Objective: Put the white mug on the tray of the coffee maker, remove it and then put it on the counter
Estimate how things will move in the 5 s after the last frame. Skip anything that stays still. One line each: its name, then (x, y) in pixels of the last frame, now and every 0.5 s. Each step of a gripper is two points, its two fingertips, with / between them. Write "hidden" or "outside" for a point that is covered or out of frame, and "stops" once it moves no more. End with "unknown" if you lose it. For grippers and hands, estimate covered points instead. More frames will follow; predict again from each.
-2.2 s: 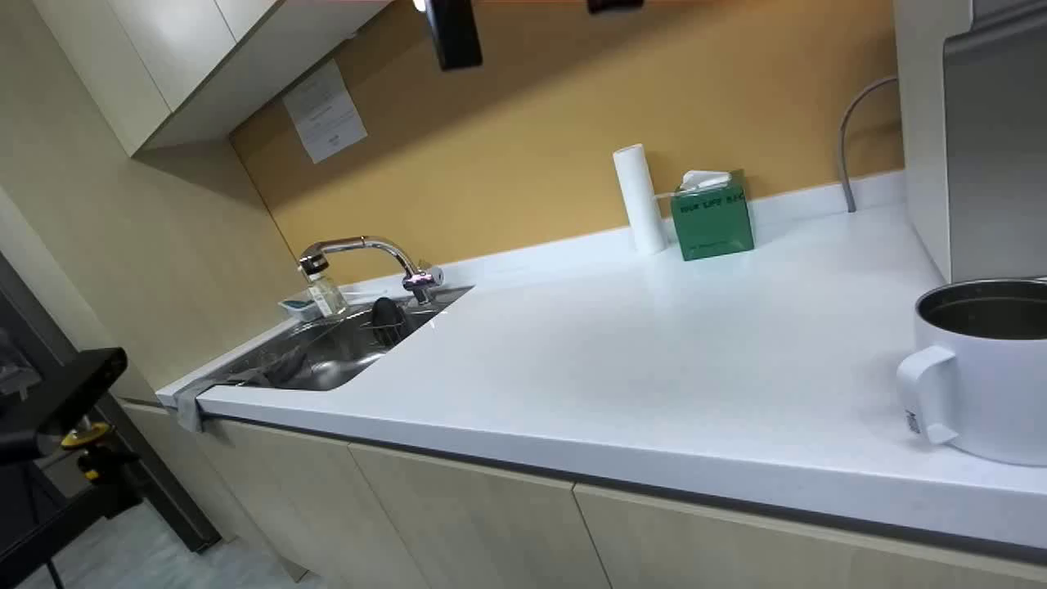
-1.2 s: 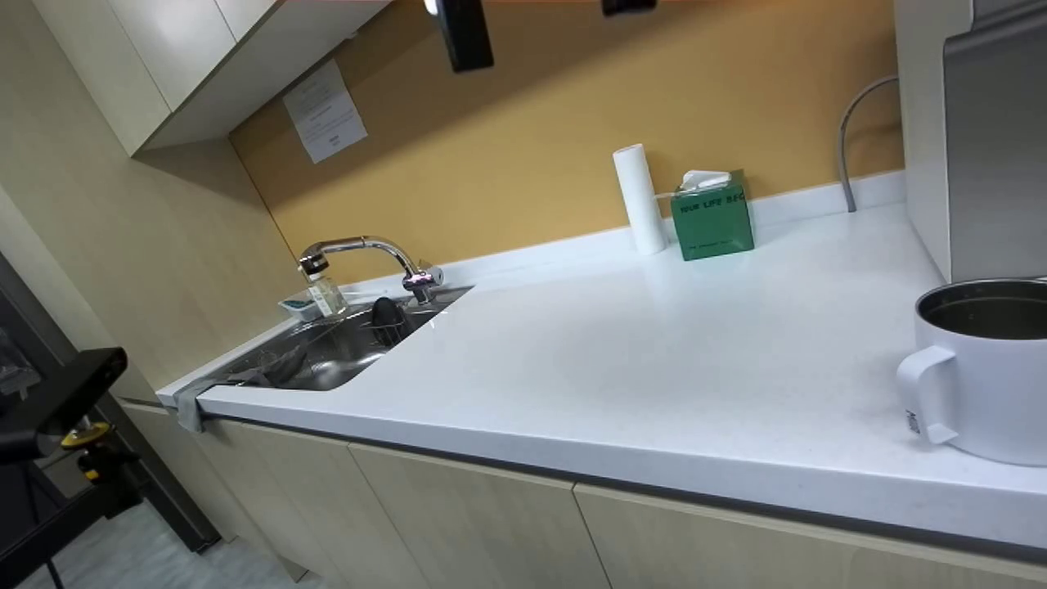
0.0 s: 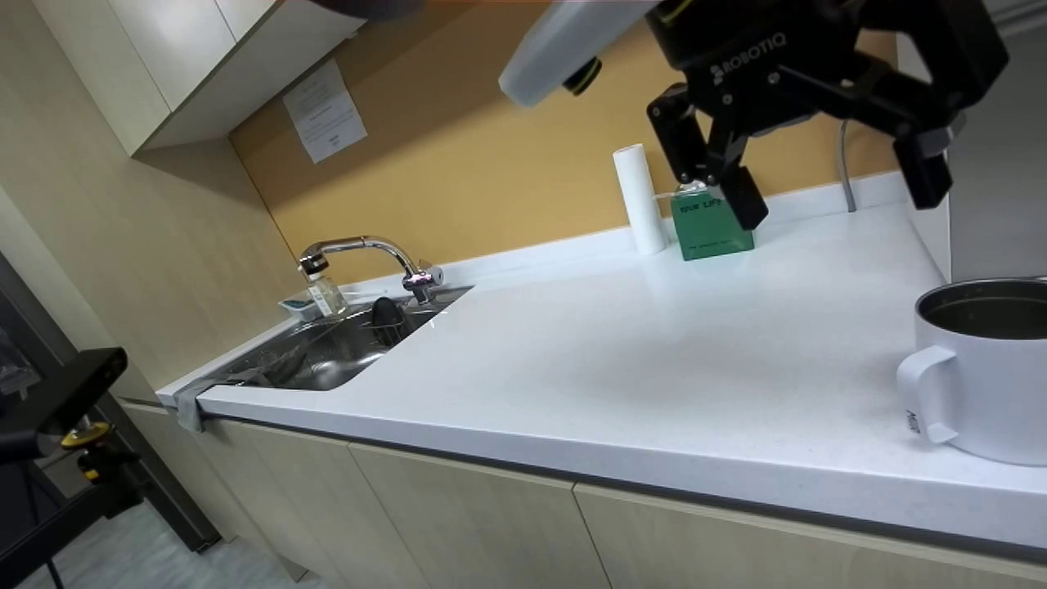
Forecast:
white mug: (990, 371) (990, 371) (990, 371) (990, 371) (990, 371) (994, 366) (999, 359) (1009, 305) (1018, 242) (1022, 233) (1033, 240)
gripper: (925, 198)/(762, 222) (935, 196)/(786, 205) outside/(901, 238) (998, 368)/(873, 316) (945, 396)/(847, 331) (966, 384)/(896, 341) (946, 373)/(926, 361) (971, 301)/(948, 294) (989, 226)/(963, 225) (1002, 219)/(976, 218) (1045, 225)/(1018, 223)

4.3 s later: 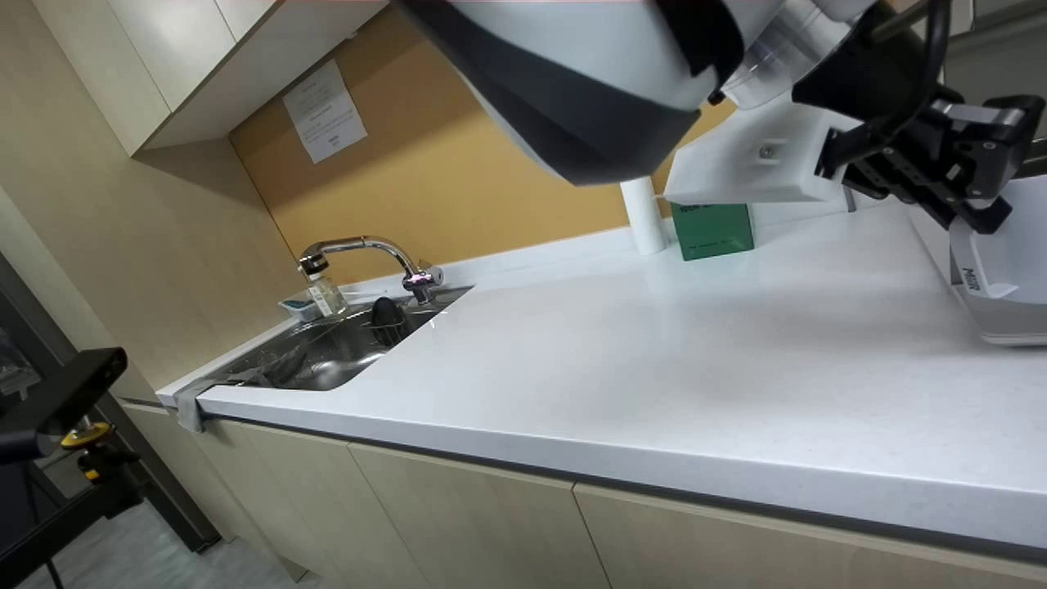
white mug: (1018, 229) (1028, 237) (1038, 244) (1044, 248) stops
gripper: (992, 221)/(966, 220) (1024, 219)/(997, 218) outside/(1033, 227) outside/(1040, 232) outside/(1037, 239) outside/(1017, 228) outside/(965, 209) outside/(920, 183) (1010, 224)/(856, 224) outside/(928, 207) outside/(958, 230)

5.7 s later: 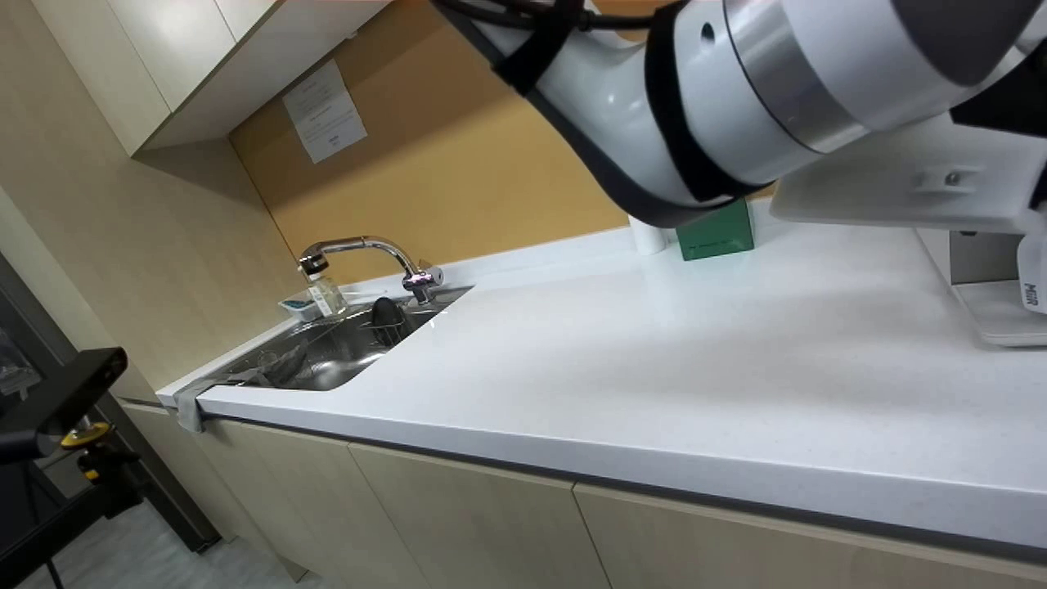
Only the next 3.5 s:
white mug: (1042, 254) (1042, 254) (1043, 254) (1032, 259) (991, 275) (867, 310) (850, 321) (841, 329)
gripper: outside/(984, 227) outside/(1006, 241) outside/(1030, 245) outside/(1044, 234) (936, 275)/(912, 273) (817, 313)/(799, 310) (794, 328)/(777, 324) (800, 326)/(771, 319)

